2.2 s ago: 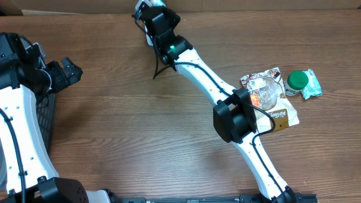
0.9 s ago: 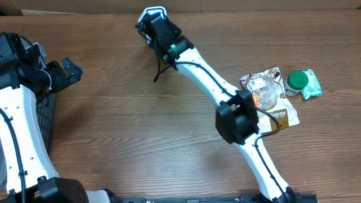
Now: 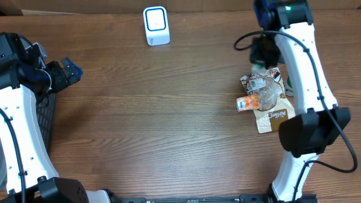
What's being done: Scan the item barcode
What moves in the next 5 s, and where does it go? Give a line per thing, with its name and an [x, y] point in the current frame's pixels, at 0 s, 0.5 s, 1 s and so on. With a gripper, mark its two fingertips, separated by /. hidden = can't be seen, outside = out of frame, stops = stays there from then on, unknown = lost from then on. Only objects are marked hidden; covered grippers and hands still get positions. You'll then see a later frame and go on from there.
small teal tissue pack: [259, 67] [274, 99] [271, 101] stops
robot's right gripper: [269, 71]/[269, 71] [273, 91]/[286, 93] [247, 74]/[275, 74] [260, 98]/[301, 95] [269, 92]/[312, 90] [261, 84]/[300, 77] [247, 111]/[279, 103] [240, 121]/[268, 112] [245, 118]/[273, 112] stops

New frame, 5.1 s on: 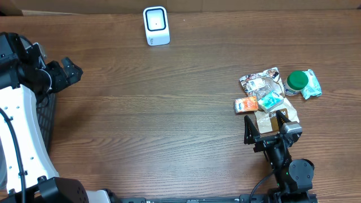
robot's left gripper: [50, 90]/[77, 74] [75, 77]/[107, 69] [91, 82]/[126, 80] [90, 87]/[124, 88] [92, 106]/[126, 110] [92, 111]/[125, 114] [92, 110]/[126, 114] [95, 111]/[128, 115] [100, 117]/[130, 120] stops

